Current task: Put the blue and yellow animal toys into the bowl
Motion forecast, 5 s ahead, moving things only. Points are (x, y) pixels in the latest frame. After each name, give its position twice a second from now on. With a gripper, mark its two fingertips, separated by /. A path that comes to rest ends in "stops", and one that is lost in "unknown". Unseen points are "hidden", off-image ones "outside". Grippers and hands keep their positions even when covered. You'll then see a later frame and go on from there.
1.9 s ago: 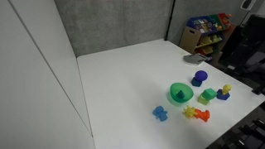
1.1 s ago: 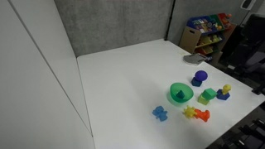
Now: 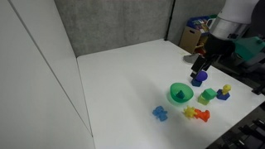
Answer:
blue animal toy: (160, 113) (160, 113) (160, 113) (160, 113) (160, 113) (160, 113) (160, 113) (160, 112) (158, 108) (156, 92) (168, 79)
gripper: (205, 70)/(195, 77) (188, 80)/(178, 86) (177, 91)/(167, 97) (170, 97)/(159, 103) (167, 101)/(156, 106) (166, 105)/(155, 109) (166, 107)/(155, 112) (163, 108)/(157, 110) (159, 104)/(155, 106) (158, 89)/(154, 89) (170, 76)/(165, 76)

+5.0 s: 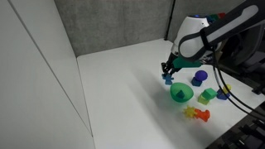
blue animal toy: (168, 79) (175, 79) (177, 84) (177, 88) (178, 92) stops
gripper: (170, 76)/(165, 76) (178, 77)/(173, 77) (183, 77)/(171, 77) (185, 74)/(172, 74) (198, 71)/(185, 71) (219, 69)/(205, 69) (237, 74)/(223, 74) (239, 80)/(226, 82) (237, 85)/(225, 87) stops

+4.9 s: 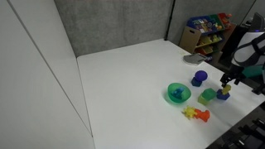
yellow duck toy: (226, 89) (226, 89) (226, 88) (224, 86) (216, 83) (207, 83) (197, 84) (188, 86) (181, 88) (177, 91) (176, 92)
gripper: (236, 85)/(224, 87) (234, 86)/(223, 88) (231, 88)/(224, 89) (228, 85)/(222, 86) (219, 81)/(214, 82) (210, 81)/(205, 83) (200, 83)/(195, 85) (191, 83)/(187, 86) (183, 86)/(179, 89) (180, 88)/(175, 92) (184, 83)/(175, 90)

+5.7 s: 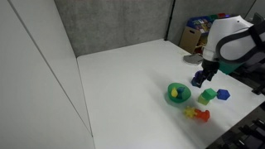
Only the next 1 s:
gripper: (209, 81)/(200, 87) (233, 81)/(222, 88) (250, 68)/(238, 74)

